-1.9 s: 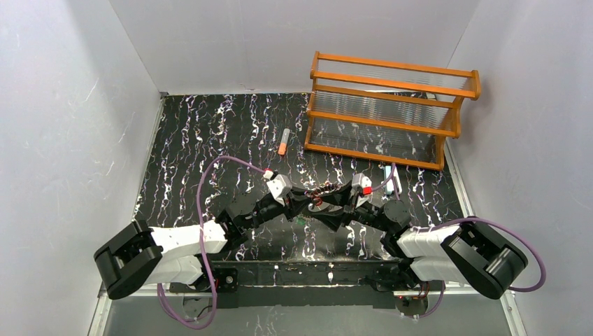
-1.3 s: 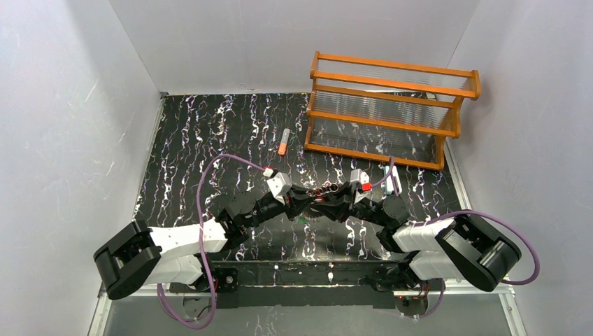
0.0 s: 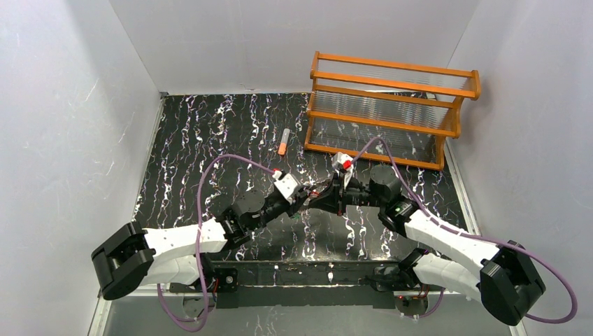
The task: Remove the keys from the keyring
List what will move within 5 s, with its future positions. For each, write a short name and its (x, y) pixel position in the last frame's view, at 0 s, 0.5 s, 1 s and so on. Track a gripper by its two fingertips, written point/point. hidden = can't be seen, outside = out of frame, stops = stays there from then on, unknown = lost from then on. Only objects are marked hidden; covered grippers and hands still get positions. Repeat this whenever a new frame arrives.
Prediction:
large metal keyring disc: (318, 198) (318, 199) (319, 200) (320, 198) (327, 217) (322, 216) stops
key with green tag: hidden hidden (301, 217) (300, 218) (301, 232) (300, 233) (300, 232) (299, 232) (298, 231) (301, 233) (310, 235)
key with red tag: (314, 195) (313, 192) (315, 192) hidden (320, 211) (313, 207) (312, 206) (311, 206) (310, 205) (312, 204) (315, 200)
robot's left gripper: (310, 186)/(312, 189) (311, 188)/(313, 192) (318, 195)/(320, 199) (318, 193)/(320, 197) (321, 208)/(323, 211) (318, 207)/(320, 210) (317, 204)/(318, 207) (317, 204)/(318, 207) (316, 204)/(318, 206) (312, 201)/(317, 208) (304, 188)/(314, 202)
robot's right gripper: (308, 203)/(308, 203) (308, 202)/(308, 202) (312, 204)/(312, 204) (304, 192)/(307, 192) (288, 165)/(292, 166) (298, 162)/(304, 159) (316, 196)/(320, 193) (312, 201)/(314, 199) (311, 203)/(312, 202) (314, 203)/(314, 203) (320, 193)/(320, 193)

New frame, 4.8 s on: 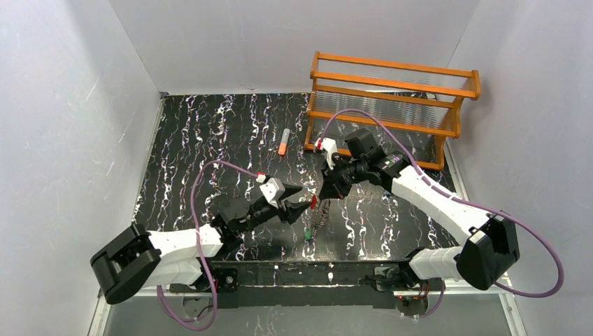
large metal keyring disc: (321, 215) (322, 215) (321, 214) (320, 212) (318, 212) (326, 210) (320, 222) (318, 228) stops
key with green tag: (308, 235) (316, 235) (320, 234) (320, 229) (321, 229) (336, 229) (331, 253) (327, 261) stops
key with red tag: (314, 201) (317, 198) hidden hidden (313, 203) (318, 209) (299, 239) (293, 248) stops
robot's left gripper: (303, 188)/(312, 201) (311, 185)/(317, 194) (320, 194)/(321, 196) (314, 189)/(315, 191) (314, 192)/(315, 193) (318, 193)/(322, 197) (302, 190)/(310, 199) (281, 200)/(293, 204) (262, 204)/(275, 204) stops
robot's right gripper: (319, 196)/(319, 196) (321, 195)/(321, 195) (321, 196)/(321, 196) (321, 192)/(321, 192) (317, 190)/(317, 190) (312, 185)/(312, 185) (315, 184)/(315, 184) (308, 223)/(314, 216) (295, 233)/(310, 224) (295, 234)/(309, 226) (296, 238)/(309, 232)

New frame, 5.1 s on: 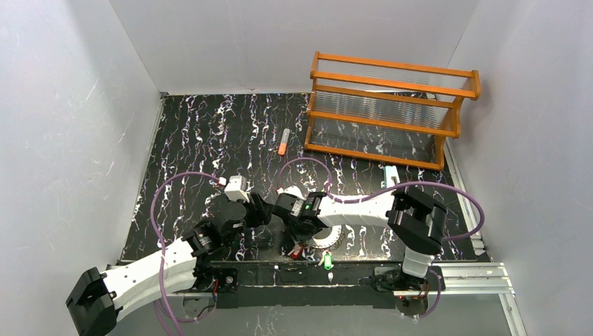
large metal keyring disc: (321, 230) (327, 229) (329, 218) (327, 204) (324, 201) (322, 201) (319, 203) (311, 210) (313, 218) stops
key with green tag: (327, 261) (327, 260) (338, 239) (332, 228) (330, 227) (329, 228) (325, 231) (313, 235) (308, 242) stops
key with red tag: (296, 252) (302, 251) (312, 229) (314, 220) (312, 217) (310, 216) hidden hidden hidden hidden hidden
robot's left gripper: (259, 205)/(273, 204) (264, 203)/(277, 203) (284, 202)/(294, 207) (299, 205)/(306, 217) (309, 212)/(313, 227) (315, 208)/(318, 220) (317, 214)/(318, 216) (314, 208)/(315, 210) stops
robot's right gripper: (298, 240)/(309, 234) (307, 236)/(313, 232) (311, 214)/(317, 212) (314, 203)/(318, 201) (313, 201)/(316, 199) (311, 201)/(315, 200) (313, 202)/(317, 201) (320, 201)/(328, 192) (323, 214)/(326, 203) (317, 213)/(318, 203) (313, 208)/(313, 207)

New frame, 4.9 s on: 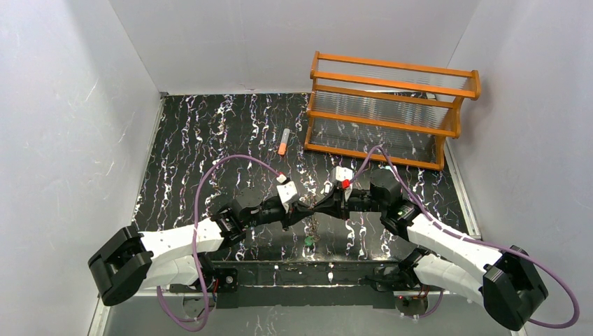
large metal keyring disc: (312, 220) (312, 219) (316, 219) (324, 216) (325, 215) (324, 214) (323, 214) (322, 214) (319, 214) stops
key with green tag: (309, 241) (312, 239) (310, 239) (316, 239) stops

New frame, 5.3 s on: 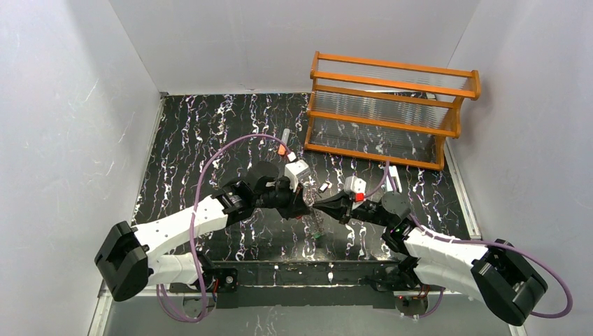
key with red tag: (302, 216) (301, 211) (301, 201) (305, 206) (308, 210) (307, 212) stops
robot's left gripper: (308, 209)/(309, 210) (310, 211)/(313, 213) (303, 205)/(308, 207) (301, 200)/(307, 203) (303, 203)/(307, 205) (306, 210)/(310, 210) (294, 197)/(303, 201) (305, 194)/(309, 202) (310, 200)/(312, 208) (313, 206)/(313, 208) (307, 202)/(308, 203)

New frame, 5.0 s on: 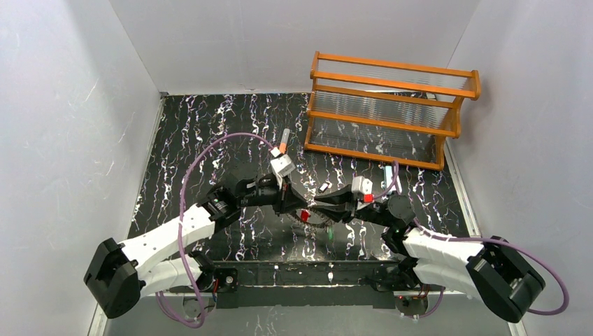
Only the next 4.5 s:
large metal keyring disc: (310, 214) (297, 212) (294, 213) (296, 209) (295, 208) (286, 207) (275, 205) (268, 204) stops
key with green tag: (330, 232) hidden hidden hidden hidden hidden hidden (275, 188) (252, 181) (252, 181)
key with red tag: (305, 214) (298, 210) (298, 208) (301, 205) (306, 204) (317, 204) (331, 204) (340, 203) stops
robot's left gripper: (307, 202)/(308, 203) (294, 201)/(295, 202) (294, 197)/(295, 197) (293, 195)/(295, 195) (293, 194)/(295, 194) (289, 192)/(290, 191) (266, 184)/(267, 184) (237, 185)/(252, 184) (182, 184)/(210, 175) (173, 189)/(202, 180)
robot's right gripper: (312, 205)/(314, 197) (307, 210)/(311, 197) (297, 212)/(301, 196) (298, 203)/(298, 203) (299, 203)/(299, 203) (313, 203)/(313, 203) (322, 192)/(340, 182) (351, 172)/(376, 172) (382, 174)/(408, 176) (396, 178)/(422, 179)

